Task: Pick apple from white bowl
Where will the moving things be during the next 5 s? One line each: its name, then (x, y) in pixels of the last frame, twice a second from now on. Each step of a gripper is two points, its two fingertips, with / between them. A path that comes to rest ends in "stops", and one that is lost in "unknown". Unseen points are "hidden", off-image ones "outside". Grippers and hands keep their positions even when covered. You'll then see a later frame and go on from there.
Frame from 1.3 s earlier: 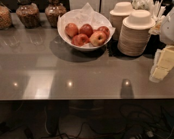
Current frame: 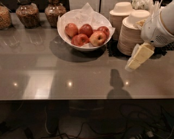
yellow-red apple: (98, 39) (98, 39) (98, 39) (98, 39) (98, 39) (98, 39) (98, 39) (98, 39) (98, 38) (100, 36) (101, 34)
robot gripper: (128, 69)/(134, 26) (116, 63)/(126, 22) (105, 56)/(118, 18) (100, 53)/(118, 16) (97, 50)/(117, 17) (94, 48)/(114, 20) (91, 46)/(111, 23) (91, 46)/(110, 25) (92, 43)/(104, 30) (94, 42)/(106, 28) (95, 40)/(107, 26)

